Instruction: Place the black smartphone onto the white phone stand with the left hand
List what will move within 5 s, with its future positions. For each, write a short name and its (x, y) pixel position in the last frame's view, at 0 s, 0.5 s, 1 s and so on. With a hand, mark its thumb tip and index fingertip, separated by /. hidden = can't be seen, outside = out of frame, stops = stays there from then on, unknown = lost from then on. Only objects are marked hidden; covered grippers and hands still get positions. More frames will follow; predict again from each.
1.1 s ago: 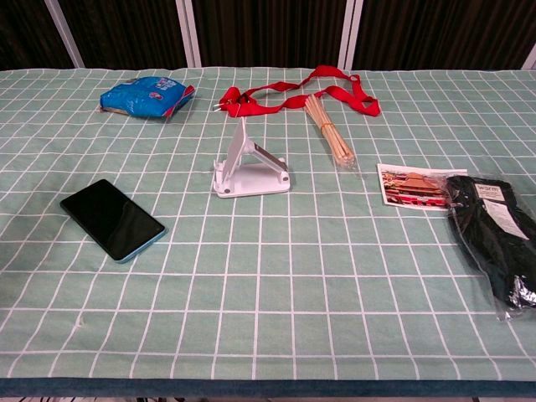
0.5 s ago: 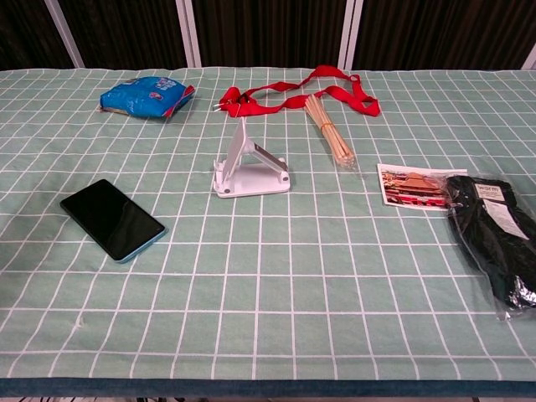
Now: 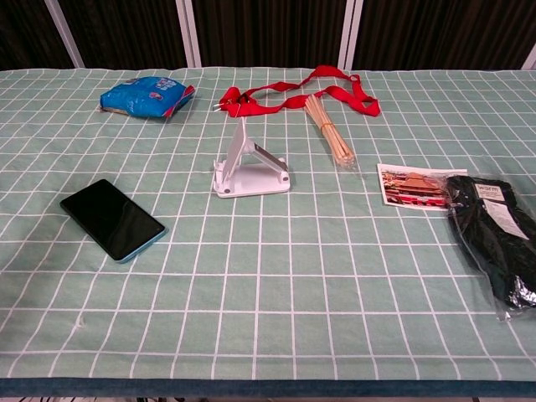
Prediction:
black smartphone: (113, 220) (113, 220) (113, 220) (113, 220) (113, 220) (115, 218) (114, 209) (123, 173) (177, 122) (219, 116) (237, 118)
left robot hand: outside (23, 225)/(97, 148) (71, 235)/(139, 180) (85, 245)/(146, 201) (88, 245)/(147, 204) (96, 239)/(146, 205) (95, 229)/(144, 196) (105, 195)/(152, 158) (168, 149)/(193, 100) (221, 135)/(228, 96) (242, 130)/(245, 95)

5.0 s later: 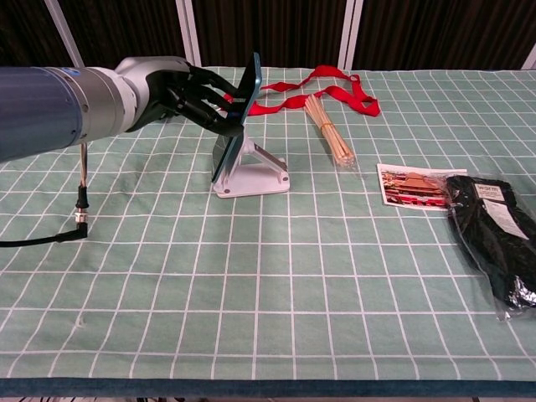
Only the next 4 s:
black smartphone: (237, 118) (235, 119) (235, 124) (235, 128) (235, 129) (233, 129) (230, 129) stops
left robot hand: (242, 130)/(245, 95) (240, 127)/(243, 94) (240, 133)/(241, 99) (240, 138)/(241, 103) (239, 140)/(241, 104) (236, 140)/(239, 104) (229, 142)/(229, 102) (187, 148)/(184, 89) (99, 157)/(105, 72)

